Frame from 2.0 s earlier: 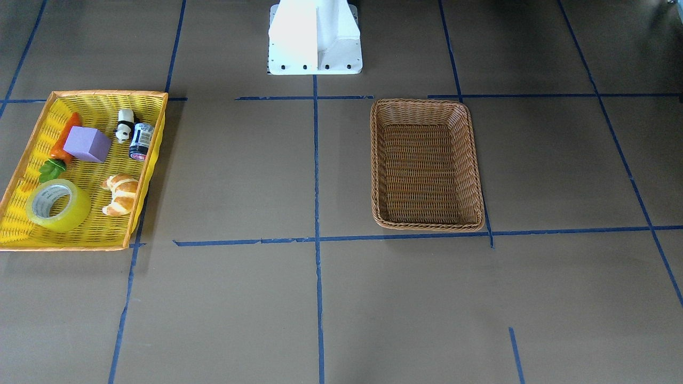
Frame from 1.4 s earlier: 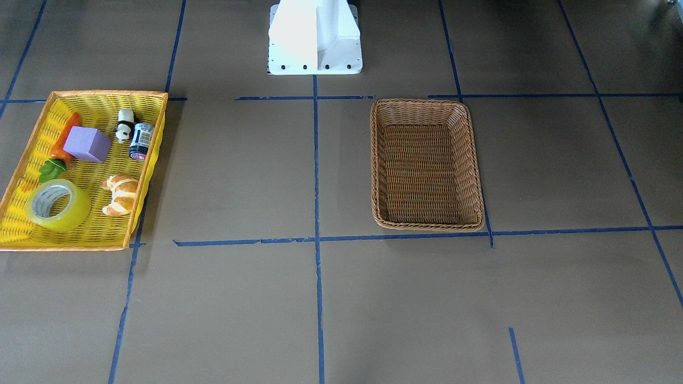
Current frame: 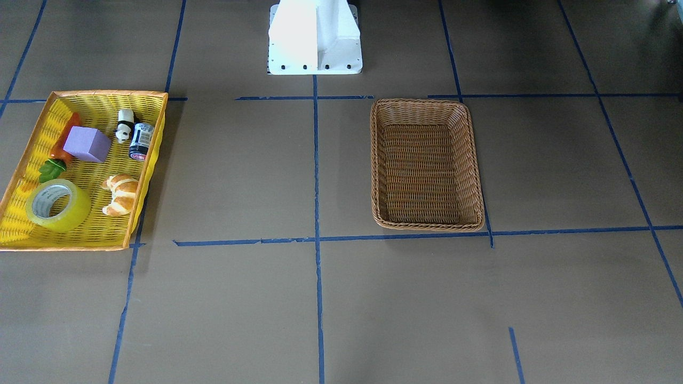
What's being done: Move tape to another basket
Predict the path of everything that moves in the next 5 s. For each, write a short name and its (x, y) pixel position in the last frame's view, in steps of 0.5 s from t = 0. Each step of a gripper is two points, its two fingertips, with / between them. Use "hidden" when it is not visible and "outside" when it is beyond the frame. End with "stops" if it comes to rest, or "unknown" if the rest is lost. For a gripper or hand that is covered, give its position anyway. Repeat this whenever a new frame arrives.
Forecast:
yellow tape roll: (59, 206) (59, 206) (59, 206) (59, 206) (59, 206) (59, 205) (60, 205) (59, 206) (70, 204) (99, 197) (128, 187)
robot's left gripper: outside/(679, 100) outside/(679, 100) outside/(679, 100) outside/(679, 100) outside/(679, 100) outside/(679, 100) outside/(679, 100) outside/(680, 100) outside outside/(682, 129) (658, 153)/(617, 140)
robot's right gripper: outside (18, 194)/outside (38, 207)/outside (48, 207)/(6, 229) (54, 206)/(16, 227) (52, 210)/(25, 225) (46, 216)/(38, 220) (42, 217)/(34, 221) (53, 218)/(44, 221) (86, 213)/(79, 216) (122, 196)/(117, 199)

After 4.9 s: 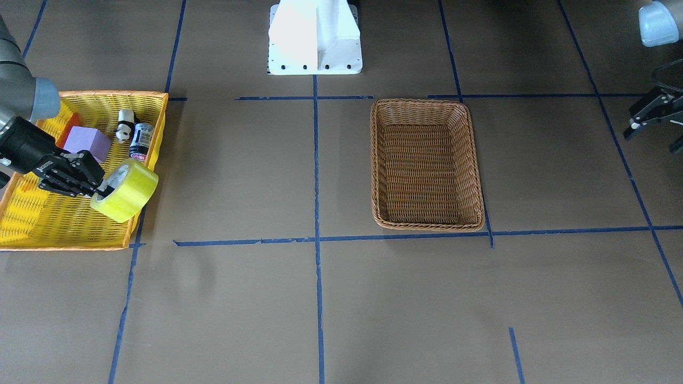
yellow tape roll: (125, 191) (154, 157) (183, 124) (206, 86) (227, 47) (249, 31) (272, 22) (285, 15) (291, 10) (295, 6) (298, 5)
robot's left gripper: (669, 152)/(627, 140) (571, 147)/(540, 133) (506, 128)/(483, 108) (436, 96)/(418, 71) (381, 49)/(370, 16) (332, 10)/outside outside outside outside outside outside
robot's right gripper: (117, 199)/(111, 202) (152, 173)/(148, 178) (179, 142)/(176, 148) (210, 107)/(208, 115) (236, 63)/(236, 72) (266, 41)/(266, 50) (286, 36)/(285, 45) (293, 31)/(293, 40) (298, 21)/(298, 30) (302, 19)/(302, 28) (305, 16)/(305, 25)

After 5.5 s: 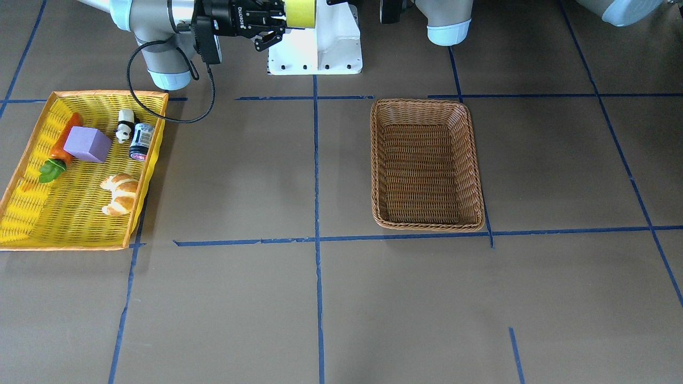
yellow tape roll: (301, 4) (302, 3) (303, 3) (304, 2) (309, 1) (316, 3) (340, 38) (370, 82) (397, 115) (424, 148) (430, 159)
robot's left gripper: outside outside outside outside outside outside (319, 13)/(317, 5) (349, 97)/(346, 93) (374, 145)/(369, 143) (404, 162)/(397, 162) (412, 157)/(401, 158)
robot's right gripper: (307, 15)/(307, 24) (308, 14)/(308, 23) (309, 14)/(309, 23) (312, 1)/(313, 27) outside/(308, 35) outside/(297, 36) (288, 3)/(280, 45) (259, 60)/(234, 86) (219, 112)/(183, 124) (158, 133)/(112, 144) (92, 135)/(38, 149)

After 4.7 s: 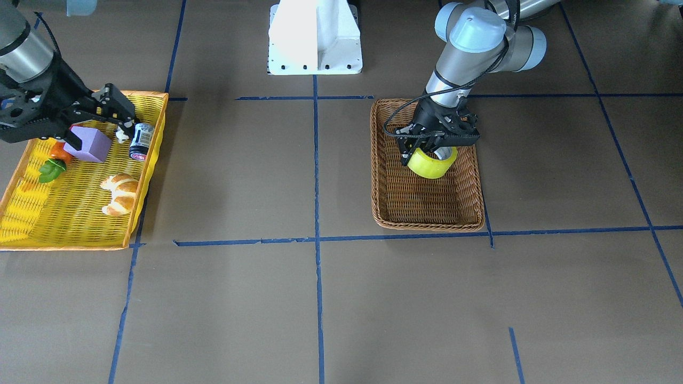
robot's left gripper: (410, 162)/(403, 163) (416, 155)/(400, 155) (443, 150)/(406, 145) (532, 158)/(492, 146) (664, 146)/(619, 132) outside outside outside outside stops
robot's right gripper: (135, 135)/(86, 147) (81, 135)/(26, 149) (33, 129)/outside outside outside outside stops

